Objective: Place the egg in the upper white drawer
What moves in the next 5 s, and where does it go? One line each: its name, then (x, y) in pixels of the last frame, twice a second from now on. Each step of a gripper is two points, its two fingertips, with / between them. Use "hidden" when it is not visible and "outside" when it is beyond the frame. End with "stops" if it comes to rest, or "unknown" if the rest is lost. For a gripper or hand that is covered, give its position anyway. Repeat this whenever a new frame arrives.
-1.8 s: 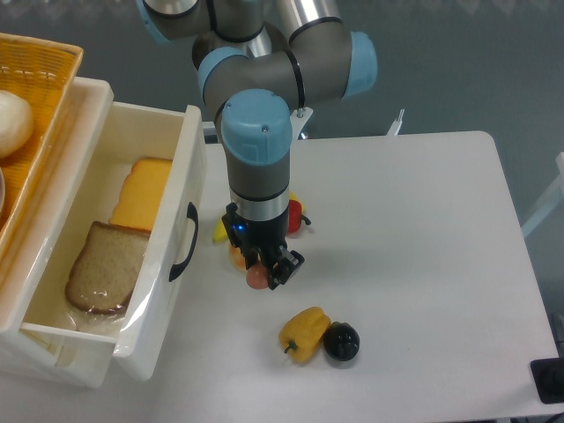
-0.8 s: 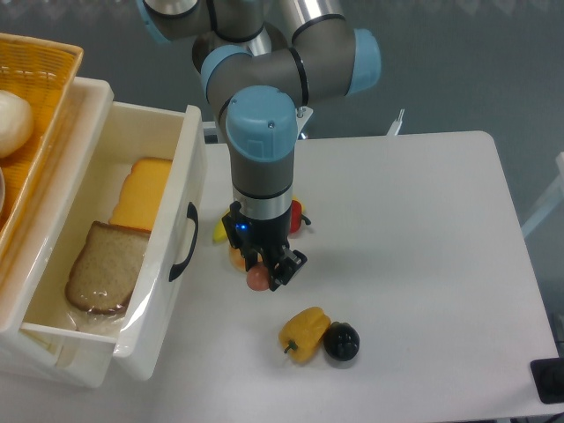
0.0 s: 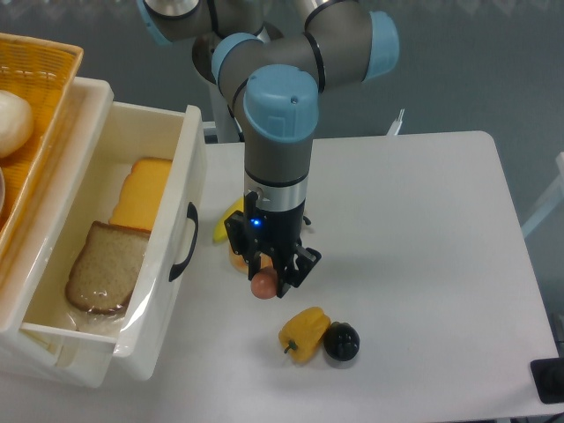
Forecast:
brown egg: (265, 284) (246, 273) (204, 244) (163, 214) (134, 191) (125, 185) (115, 194) (108, 204) (107, 211) (110, 214) (113, 216)
gripper: (276, 289)/(264, 282) (254, 279)/(242, 272) (221, 253)/(208, 245) (171, 223)/(160, 215) (142, 196)/(137, 186) (134, 192)/(130, 181) (123, 205)/(120, 193) (114, 212)/(111, 200) (113, 219)/(111, 207) (119, 222)/(118, 210) (121, 223)/(120, 212)

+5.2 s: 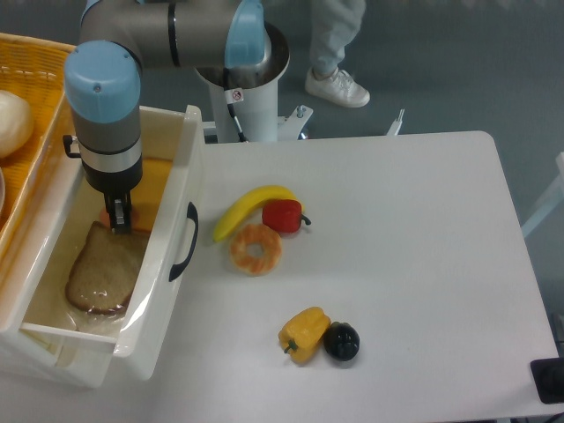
gripper: (121, 225)/(120, 213) (120, 225)/(119, 213) (122, 226)/(120, 213) (120, 226)/(119, 212) (120, 226)/(118, 212) (121, 228)/(119, 208) (122, 230)/(119, 208) (122, 236)/(118, 200) (122, 238)/(117, 196) (121, 239)/(116, 194) (123, 236)/(117, 189)

